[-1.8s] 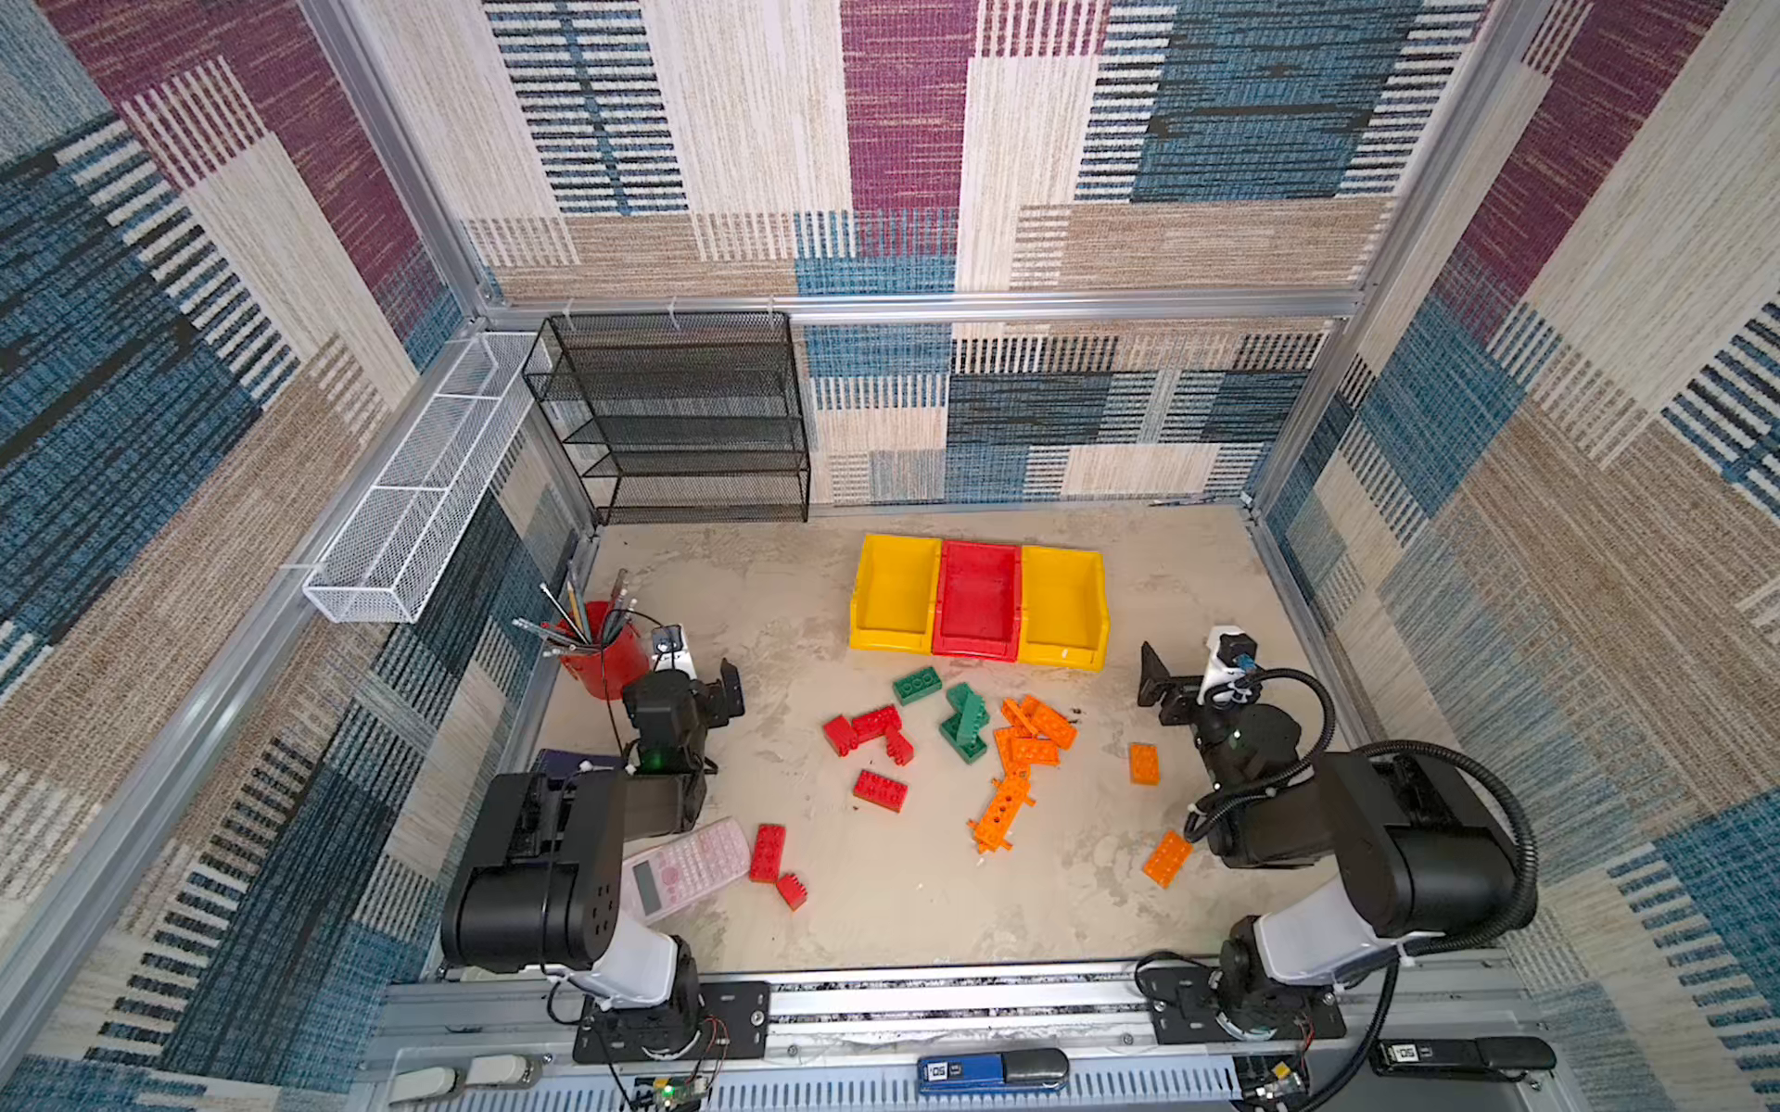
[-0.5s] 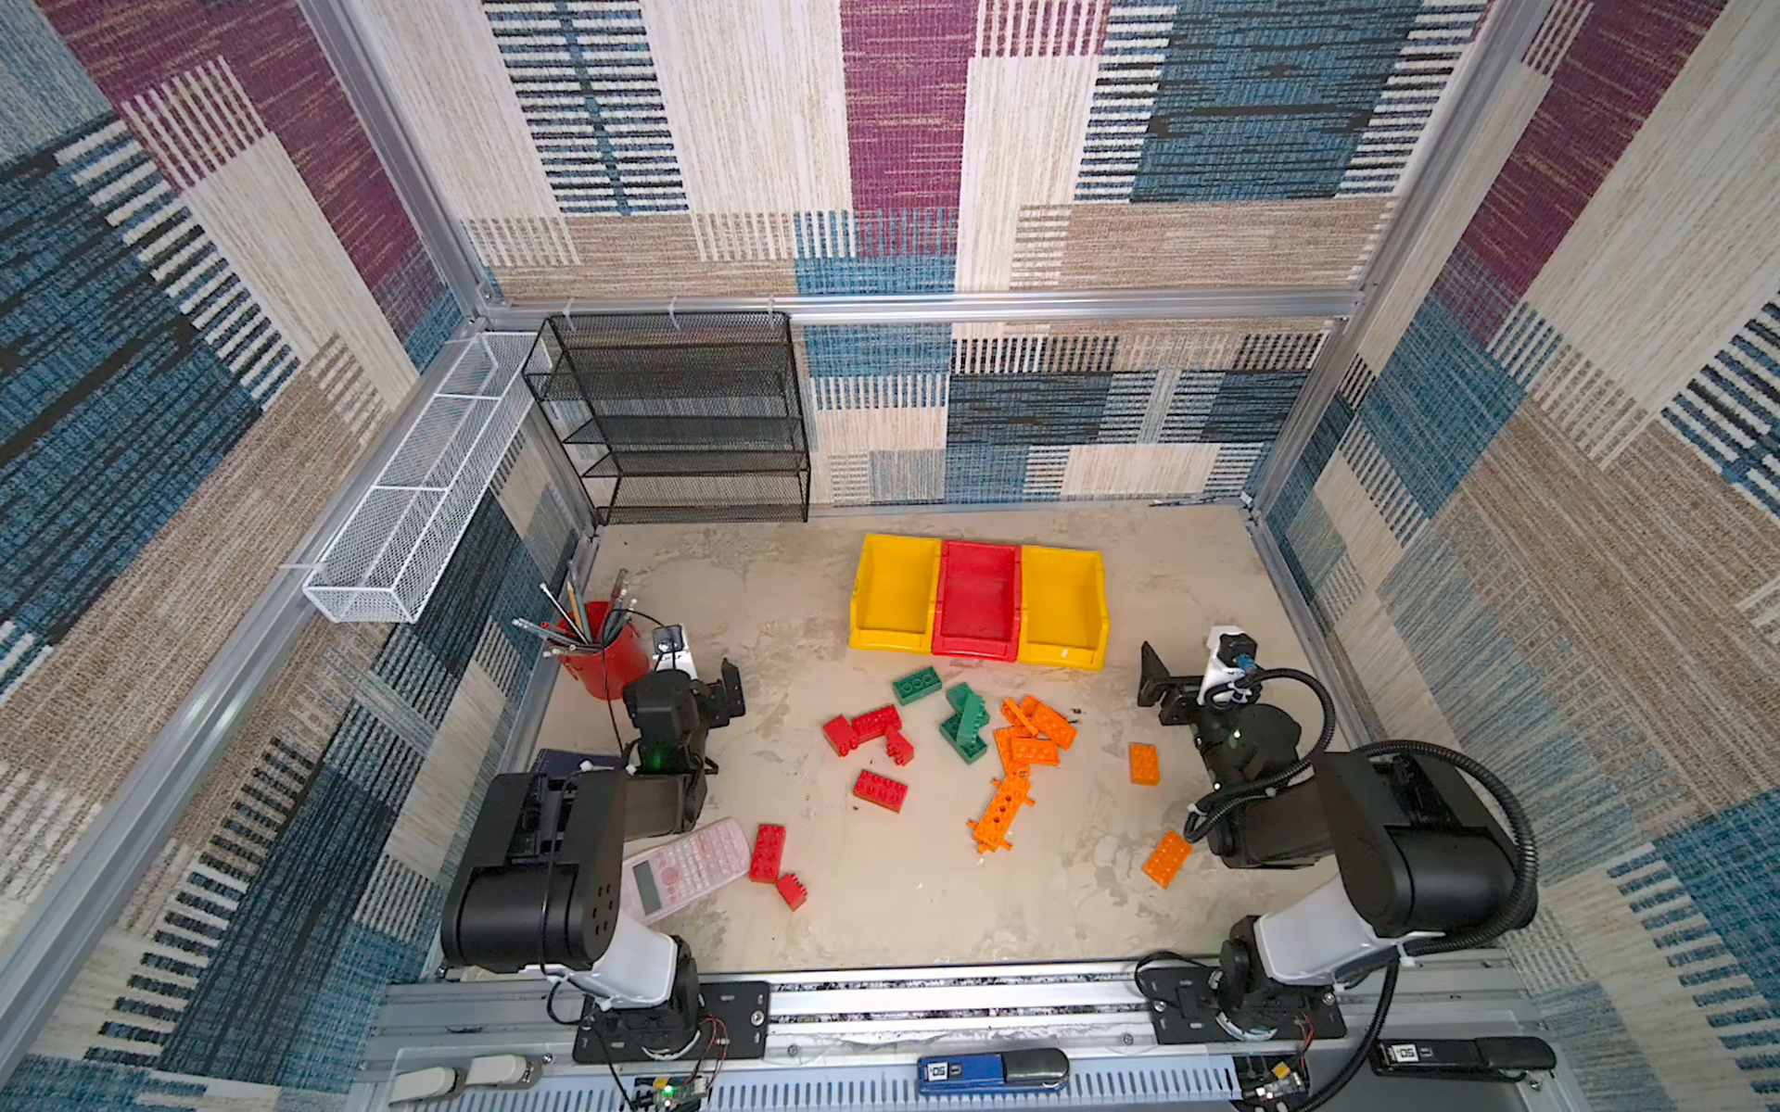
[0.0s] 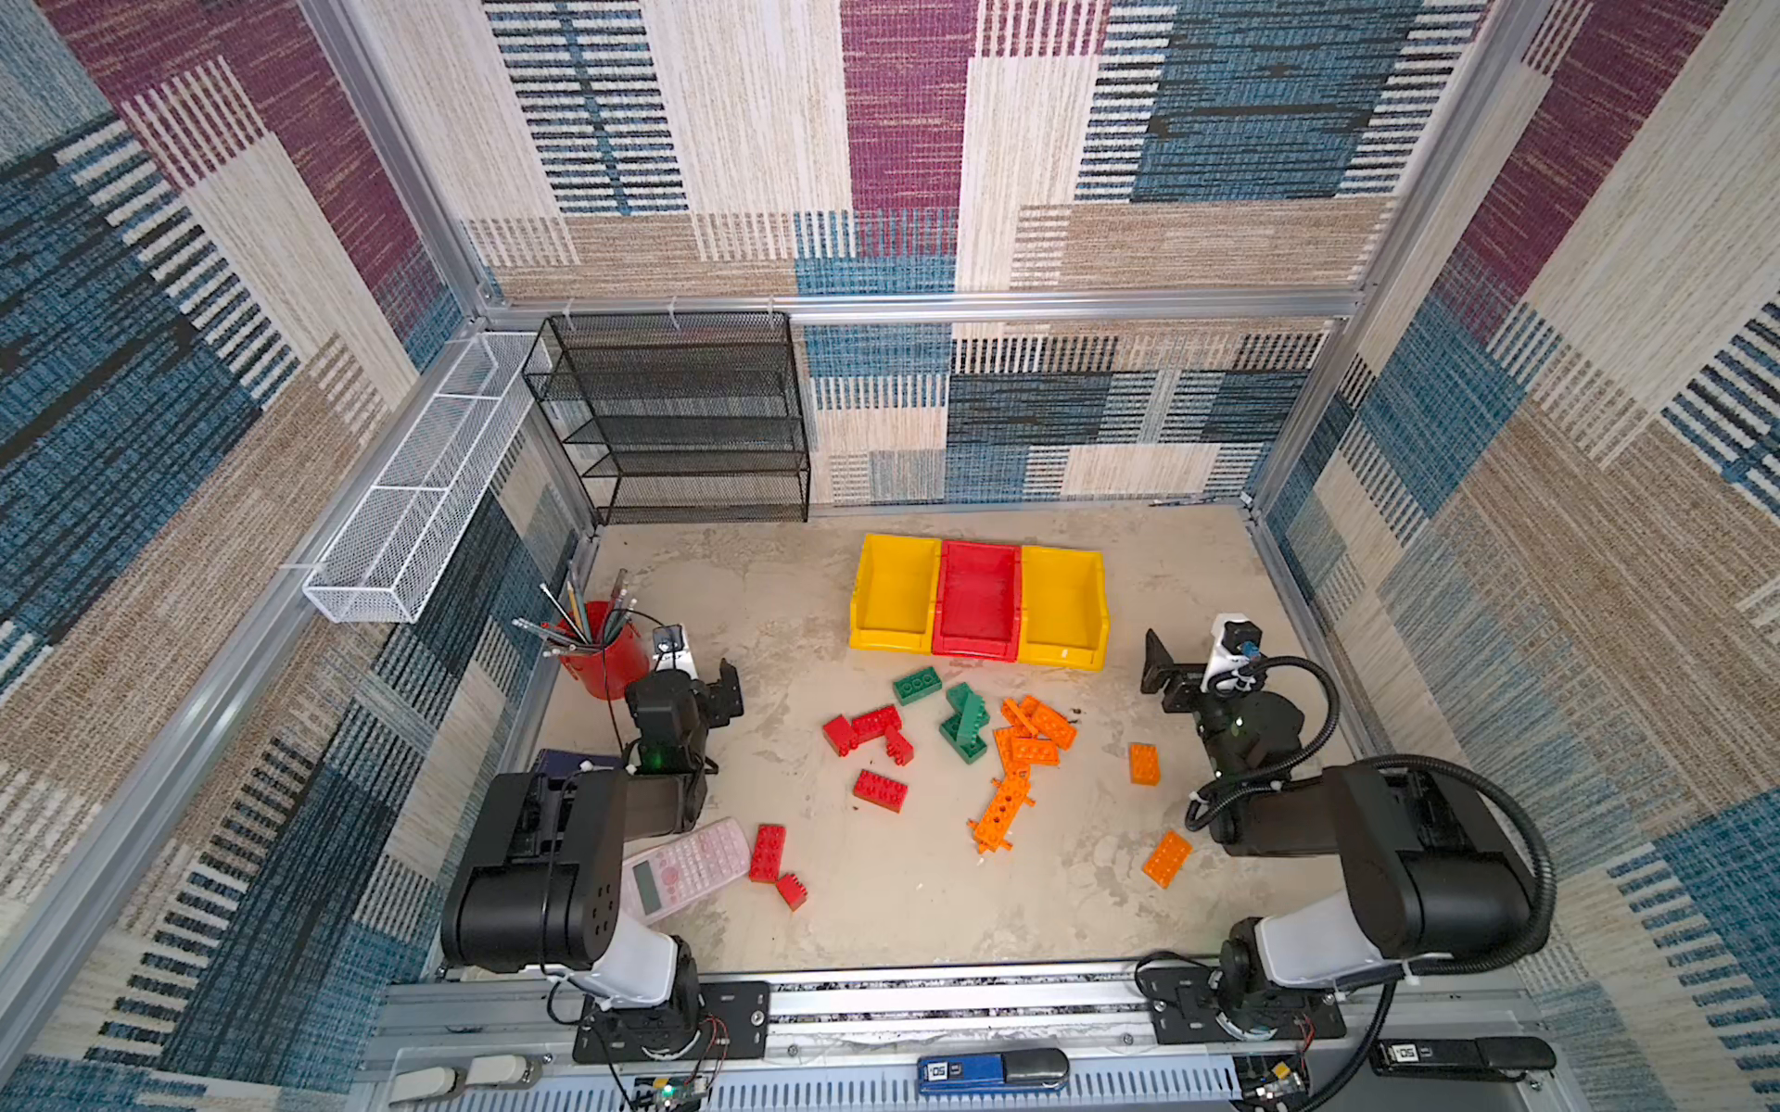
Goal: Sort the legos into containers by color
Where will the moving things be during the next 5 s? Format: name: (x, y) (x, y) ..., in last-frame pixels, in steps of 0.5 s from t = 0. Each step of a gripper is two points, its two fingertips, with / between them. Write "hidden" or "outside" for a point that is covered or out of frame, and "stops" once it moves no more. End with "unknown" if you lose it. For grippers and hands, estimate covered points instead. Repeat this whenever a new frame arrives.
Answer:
green lego brick: (962, 720) (962, 720) (962, 720) (962, 720) (962, 720) (962, 720) (962, 720) hidden (951, 676) (951, 676) hidden
left gripper: (720, 659)/(731, 667) (720, 589)/(734, 595) (854, 617)/(868, 620) (865, 679)/(879, 686) (865, 697)/(879, 705) (863, 697)/(878, 705) (873, 683)/(889, 691) (893, 653)/(907, 659) (881, 644)/(895, 651) (871, 651)/(884, 656) (859, 657)/(874, 662)
right gripper: (1143, 639)/(1151, 628) (1163, 573)/(1174, 559) (1068, 603)/(1076, 592) (993, 647)/(1002, 625) (964, 688)/(977, 671) (956, 712)/(973, 709) (952, 700)/(971, 711) (946, 670)/(965, 681) (957, 645)/(977, 655) (954, 667)/(973, 676) (940, 681)/(961, 690)

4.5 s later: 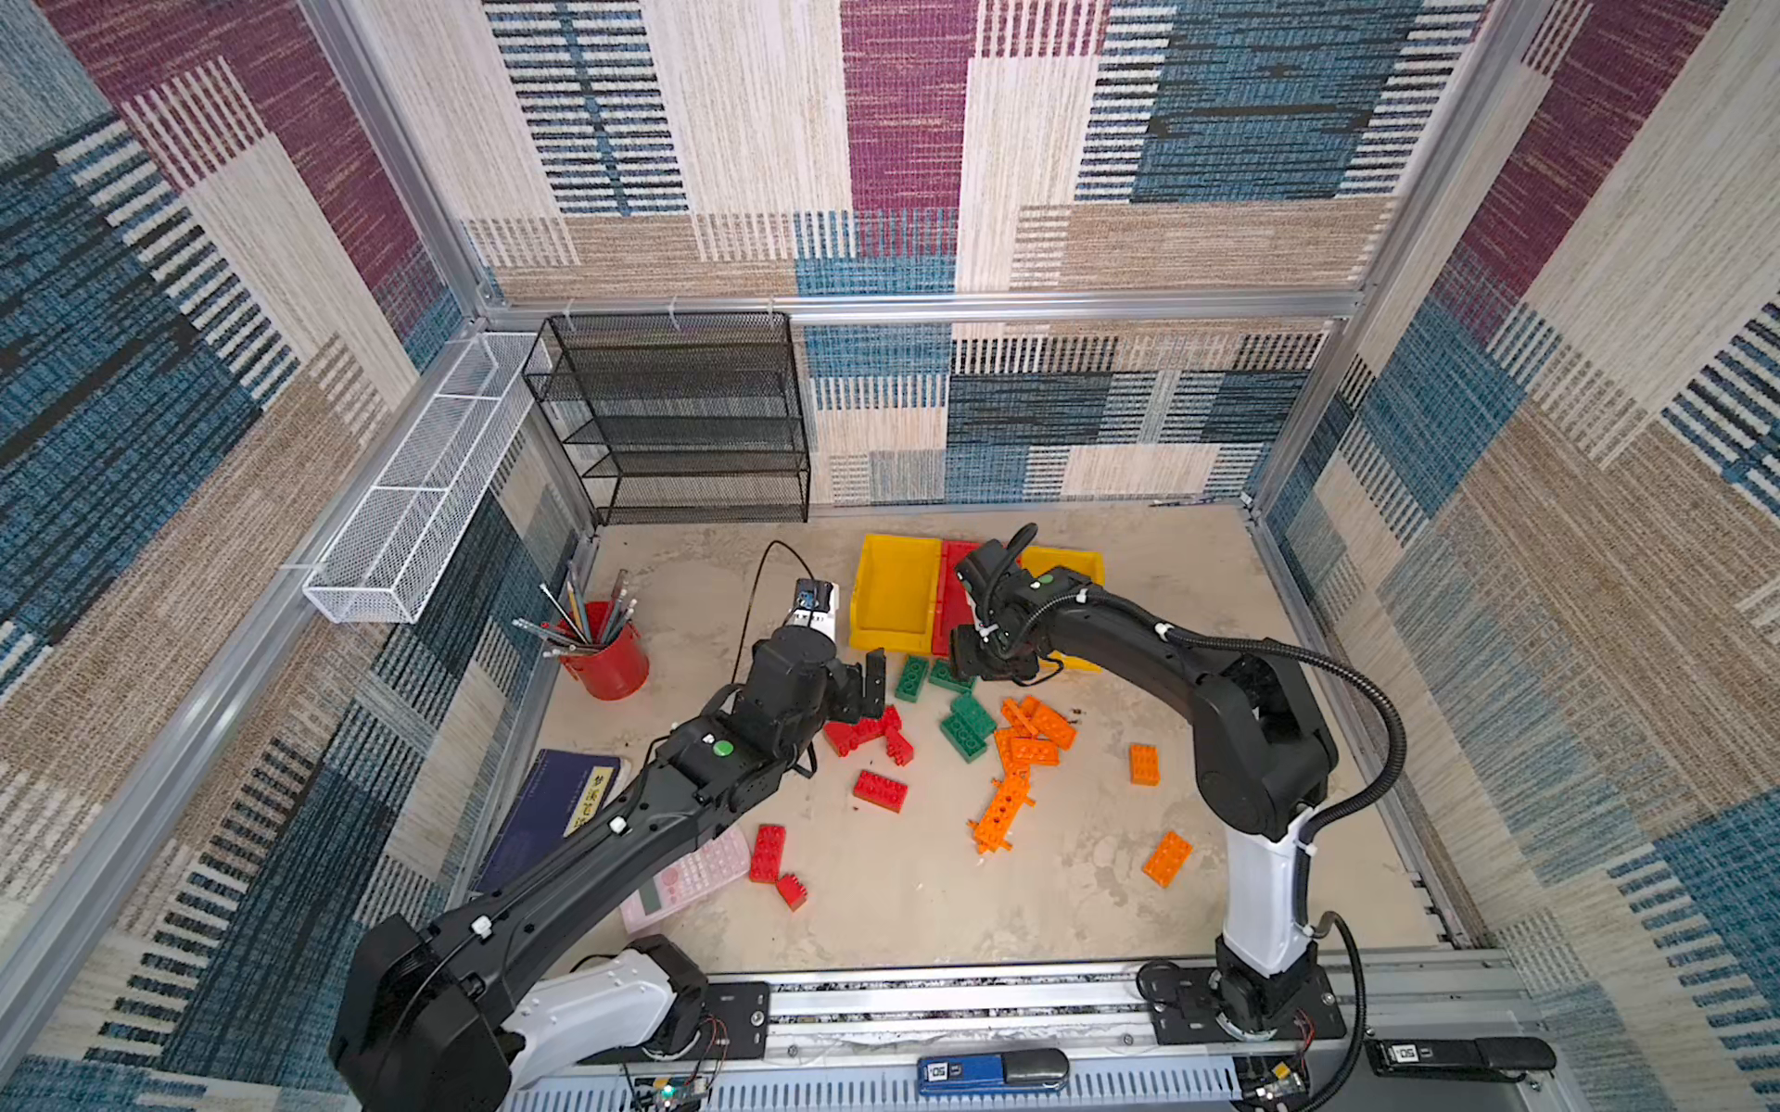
green lego brick: (951, 676) hidden hidden hidden hidden hidden hidden hidden (993, 596) hidden (993, 589)
left gripper: (871, 651)/(884, 656) (859, 657)/(874, 662) (848, 663)/(864, 667) (837, 670)/(854, 673) (837, 676)/(852, 677) (836, 681)/(852, 681) (845, 681)/(861, 682) (877, 669)/(892, 674) (880, 666)/(897, 672) (831, 711)/(848, 712) (803, 740)/(821, 737)
right gripper: (954, 667)/(973, 676) (940, 681)/(961, 690) (926, 695)/(949, 705) (912, 709)/(937, 720) (920, 698)/(943, 711) (925, 683)/(947, 697) (936, 652)/(958, 664) (974, 589)/(999, 594) (963, 585)/(1004, 588) (907, 631)/(952, 637) (873, 671)/(923, 681)

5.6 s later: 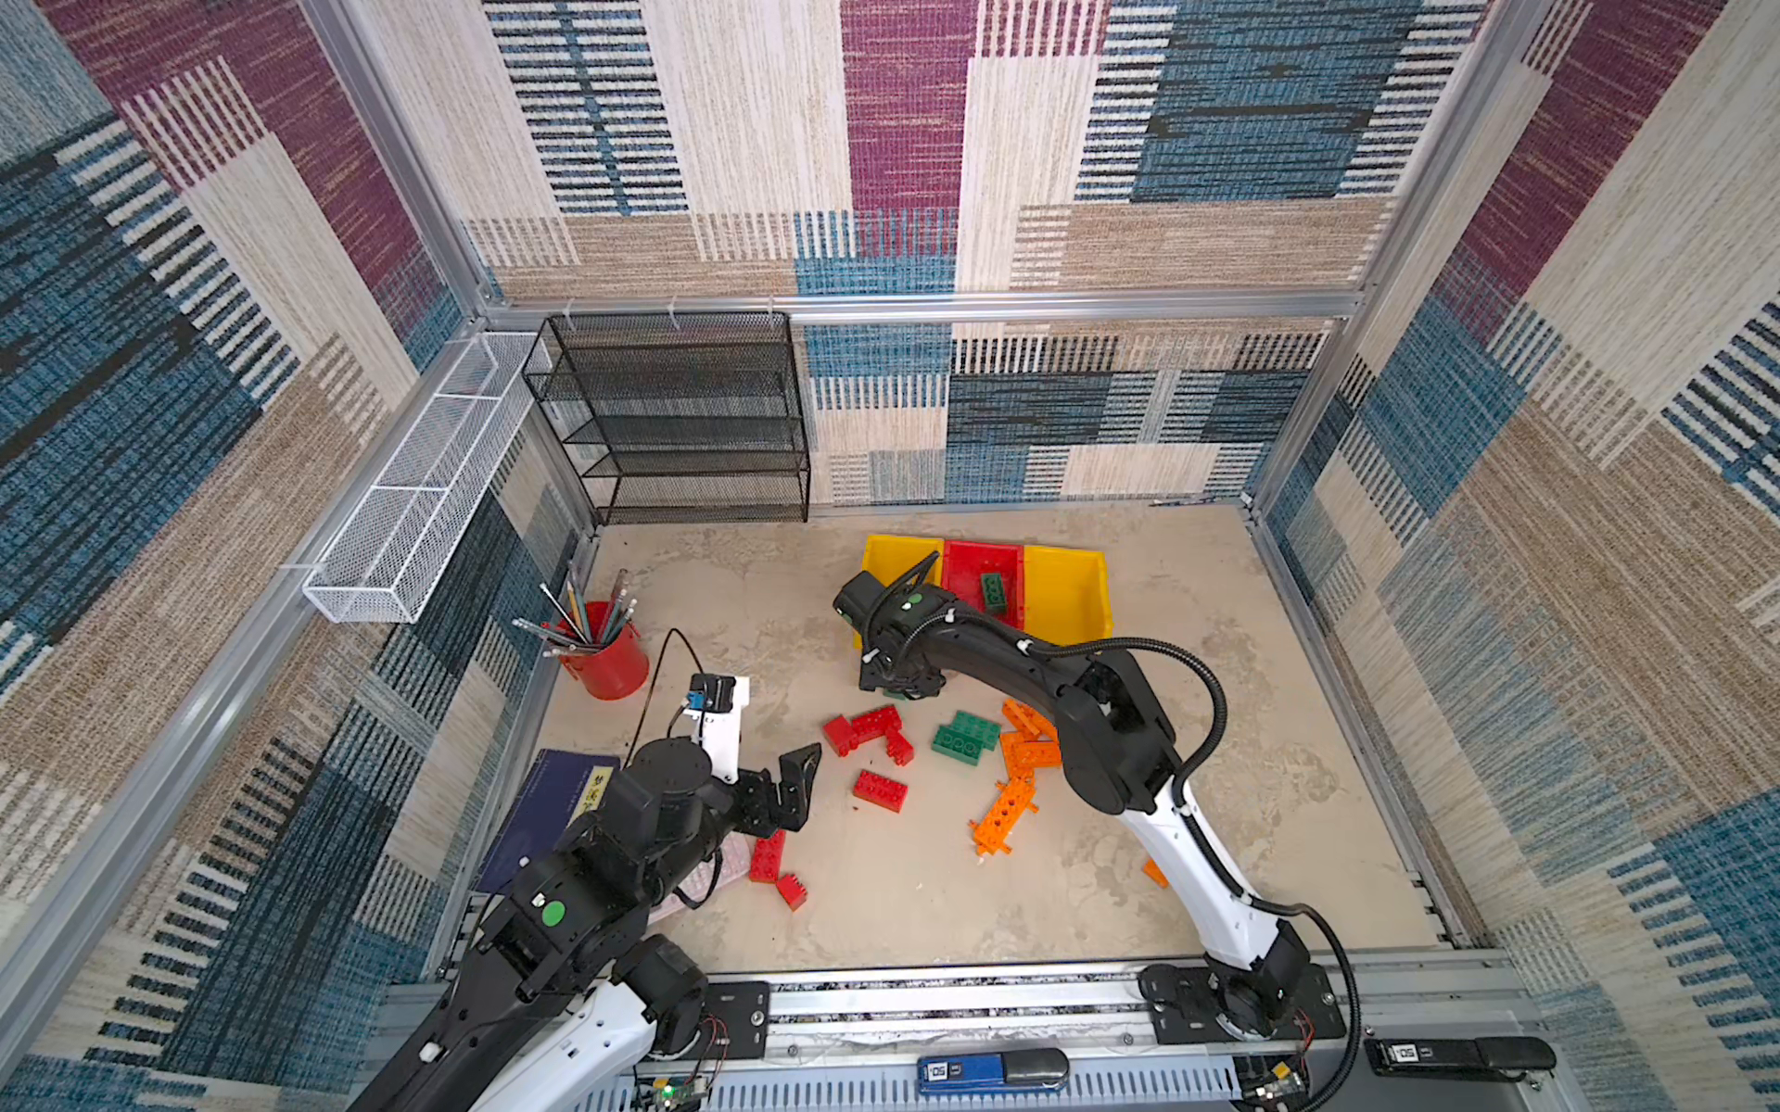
left gripper: (801, 748)/(820, 745) (812, 739)/(829, 739) (872, 699)/(889, 705) (911, 660)/(928, 669) (921, 642)/(940, 653) (898, 689)/(921, 701) (901, 701)/(923, 712) (899, 702)/(921, 710) (890, 705)/(910, 713) (880, 714)/(899, 722) (875, 721)/(894, 730)
right gripper: (871, 687)/(912, 698) (884, 687)/(918, 698) (931, 623)/(961, 634) (948, 601)/(978, 612) (954, 573)/(996, 589) (954, 642)/(998, 653) (1015, 714)/(1057, 723) (1007, 726)/(1048, 732) (965, 707)/(1012, 715) (937, 708)/(990, 720) (942, 722)/(987, 737)

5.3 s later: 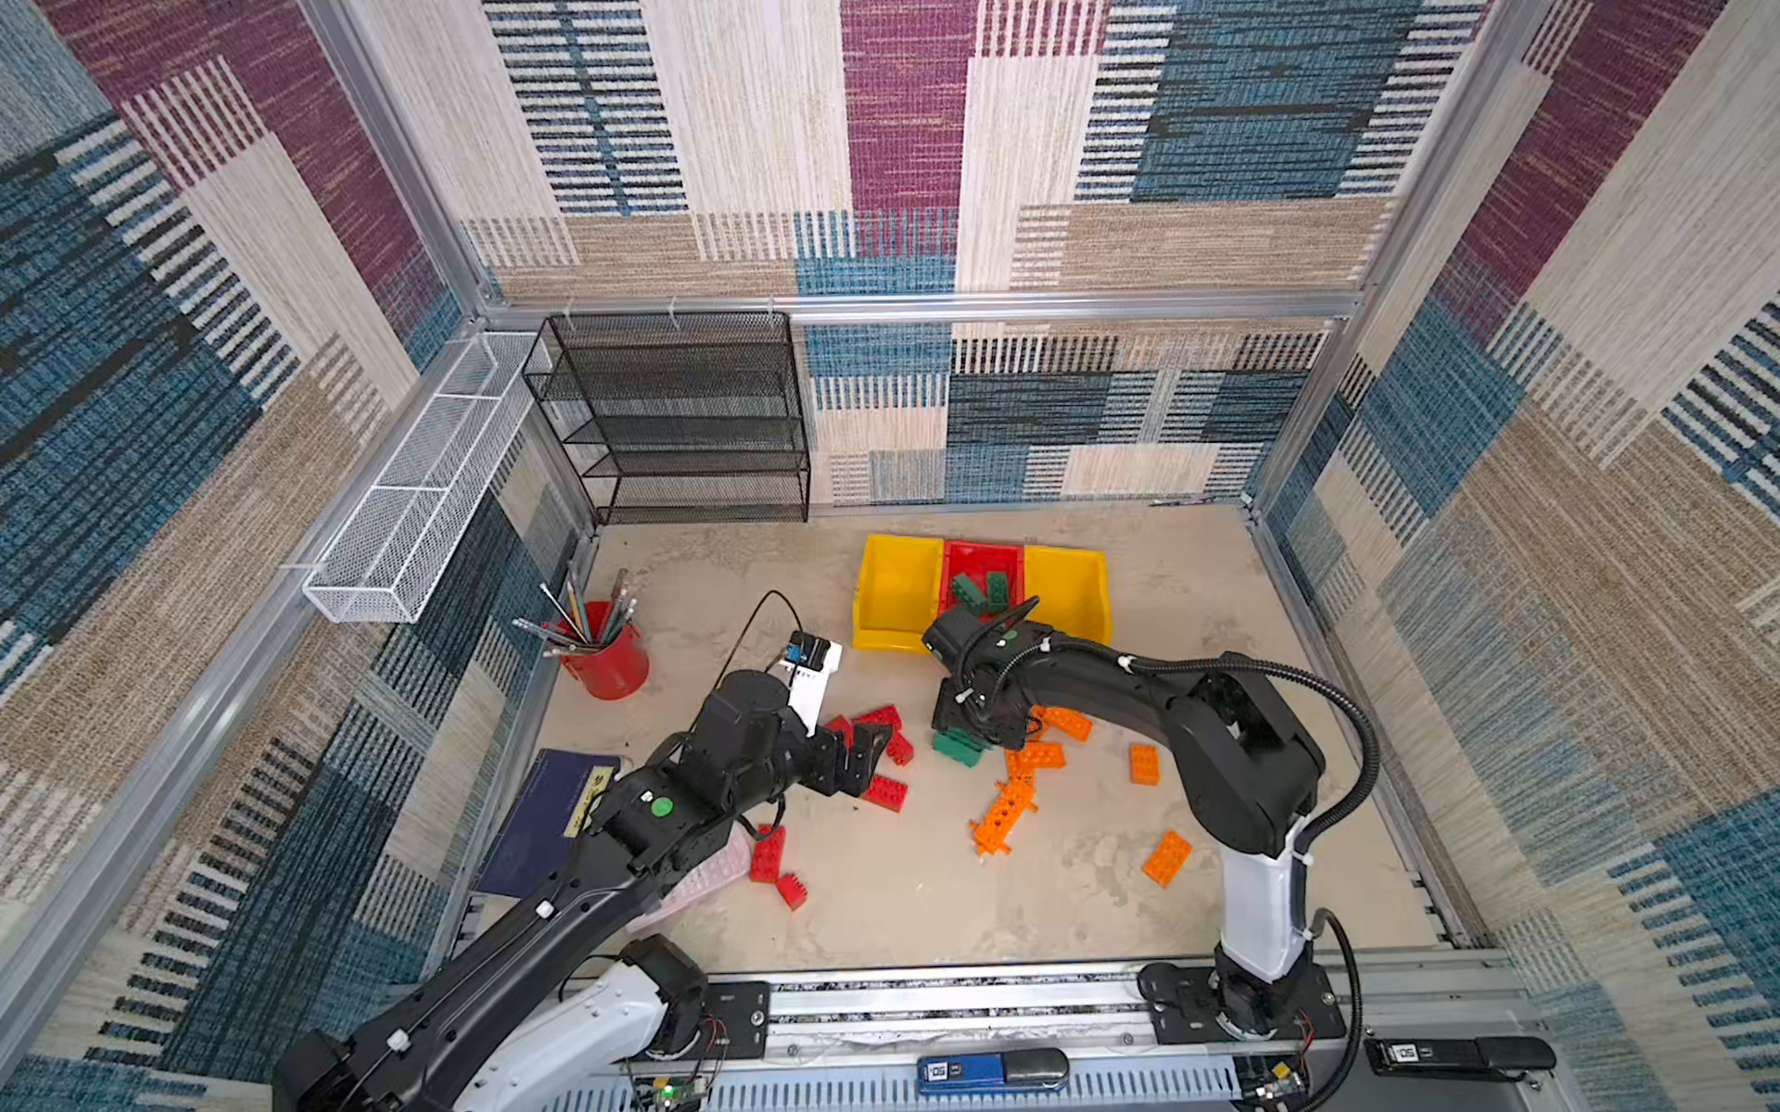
green lego brick: (973, 731) hidden hidden (979, 591) (979, 587) hidden (979, 589) stops
left gripper: (873, 723)/(893, 731) (865, 726)/(884, 731) (865, 722)/(885, 728) (868, 705)/(887, 711) (864, 694)/(883, 699) (844, 716)/(864, 719) (818, 742)/(837, 745) (815, 742)/(834, 745) (815, 742)/(834, 745) (820, 739)/(837, 741) (837, 711)/(856, 716)
right gripper: (951, 726)/(987, 742) (946, 717)/(982, 731) (946, 630)/(981, 644) (954, 586)/(991, 600) (942, 582)/(994, 597) (935, 683)/(983, 689) (926, 756)/(979, 762) (928, 761)/(971, 753) (938, 771)/(968, 746) (939, 766)/(968, 743) (942, 740)/(971, 722)

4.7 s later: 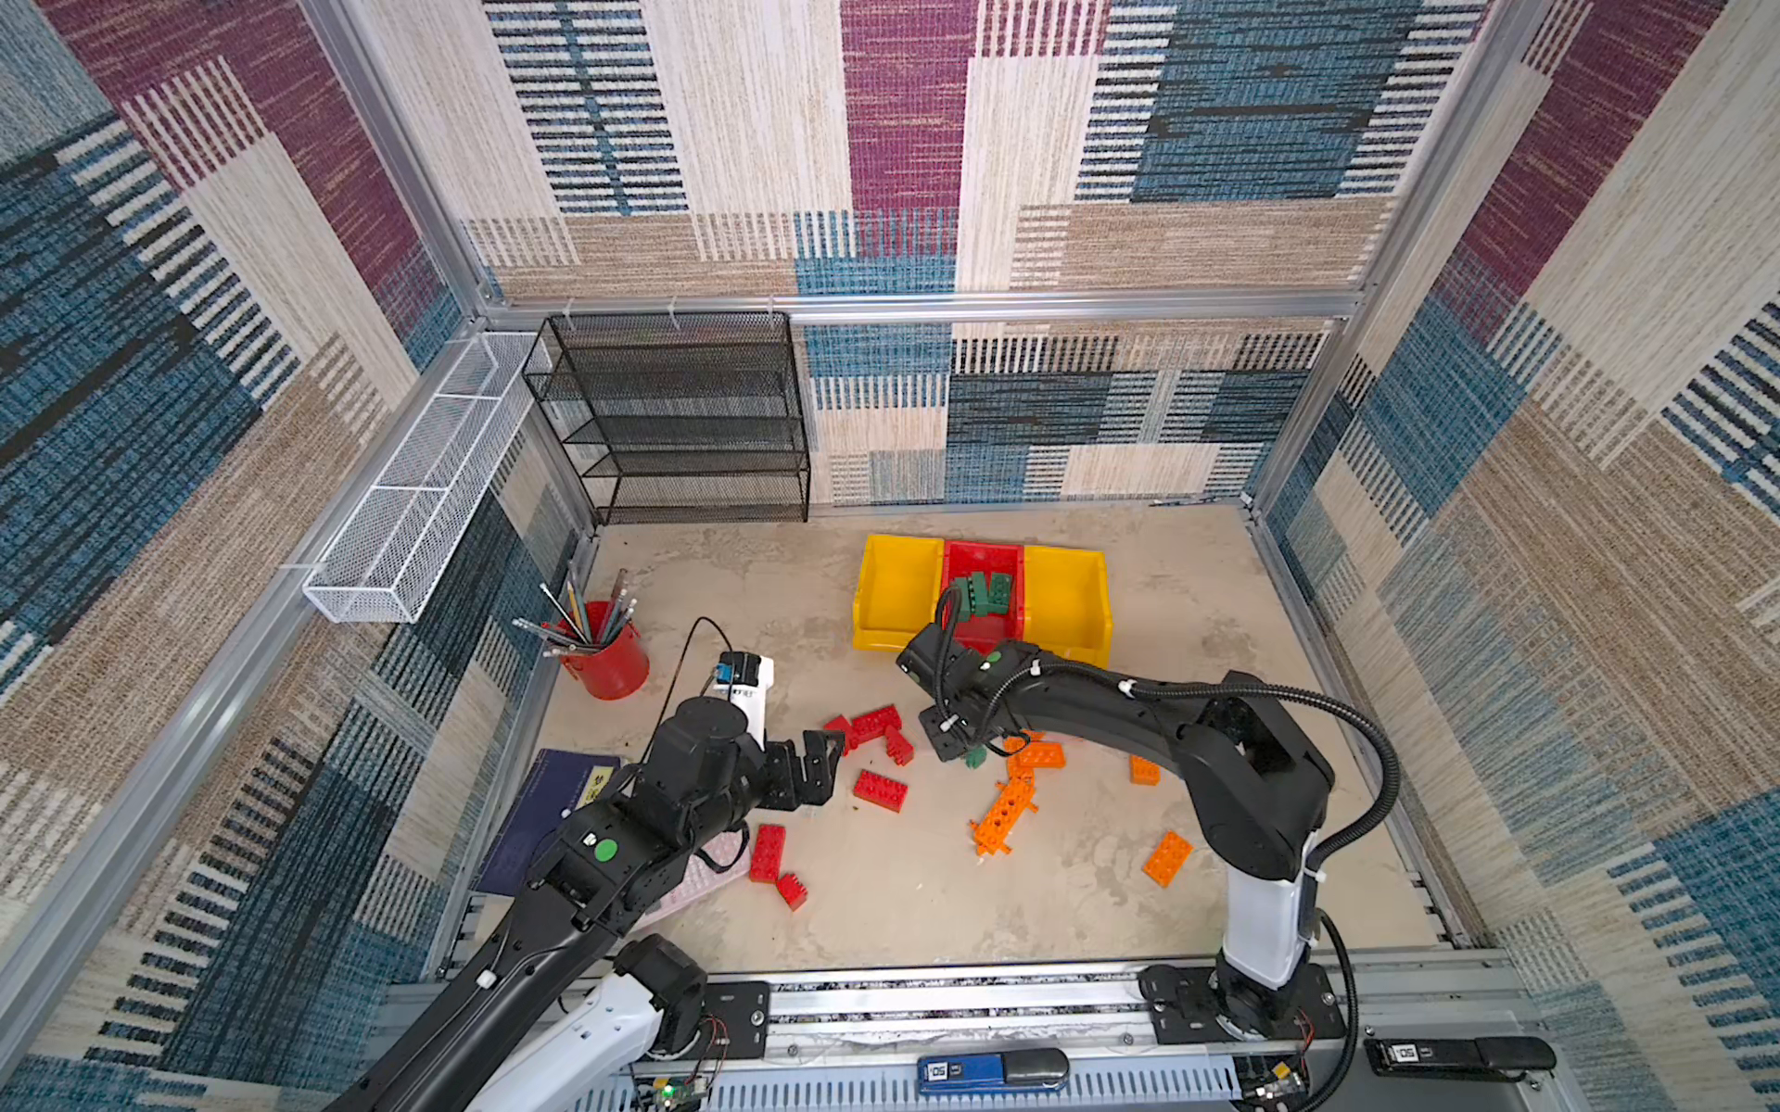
green lego brick: (965, 745) (965, 745) hidden hidden hidden (980, 605) stops
left gripper: (823, 731)/(843, 734) (845, 698)/(865, 703) (837, 709)/(856, 712) (840, 701)/(860, 706) (855, 688)/(875, 693) (865, 681)/(881, 689) (868, 699)/(874, 725) (869, 708)/(873, 741) (856, 719)/(848, 749) (847, 727)/(830, 756) (845, 729)/(832, 753)
right gripper: (937, 753)/(968, 734) (946, 731)/(973, 714) (954, 757)/(978, 736) (957, 703)/(979, 685) (961, 632)/(985, 620) (960, 587)/(995, 587) (968, 599)/(992, 597) (1004, 675)/(1006, 624) (1001, 667)/(1004, 616) (1001, 668)/(1004, 615) (1006, 681)/(1007, 628)

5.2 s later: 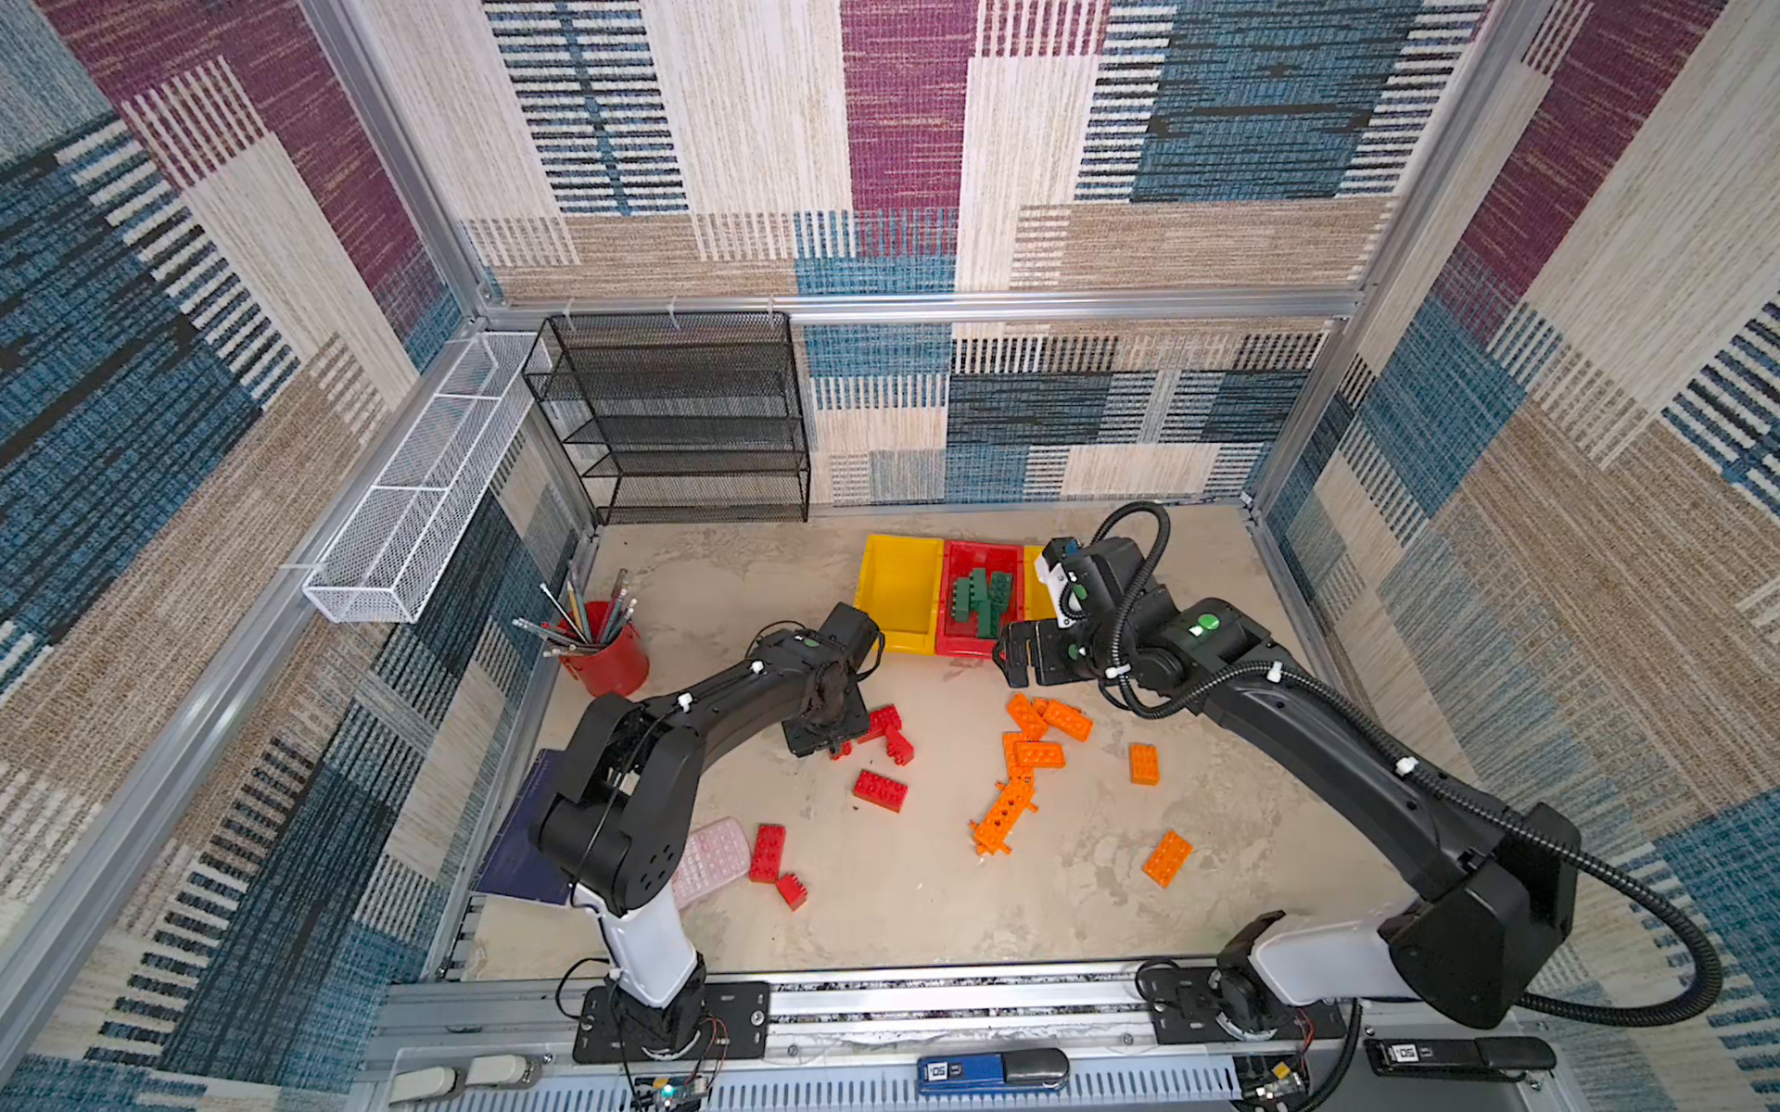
small red lego brick: (837, 739) (832, 739) hidden (896, 577) (889, 576) (887, 573) (887, 573) (887, 573) (887, 573) hidden hidden
long red lego brick: (876, 723) (876, 723) (876, 723) (876, 723) (876, 723) (876, 723) (876, 723) (875, 723) (874, 705) (891, 645) (912, 595)
left gripper: (843, 731)/(832, 751) (848, 694)/(837, 716) (882, 609)/(871, 633) (911, 563)/(894, 582) (893, 607)/(869, 630) (873, 677)/(841, 703) (872, 717)/(832, 742) (879, 715)/(847, 739) (881, 694)/(864, 716) (899, 635)/(882, 656) (921, 587)/(904, 606)
right gripper: (1007, 684)/(1007, 631) (1013, 674)/(1012, 625) (1029, 662)/(1027, 613) (1039, 649)/(1039, 598) (1040, 658)/(1039, 609) (1046, 673)/(1040, 625) (1056, 682)/(1049, 634) (1065, 687)/(1059, 639) (1065, 684)/(1059, 637) (1054, 674)/(1050, 627) (1046, 664)/(1043, 617)

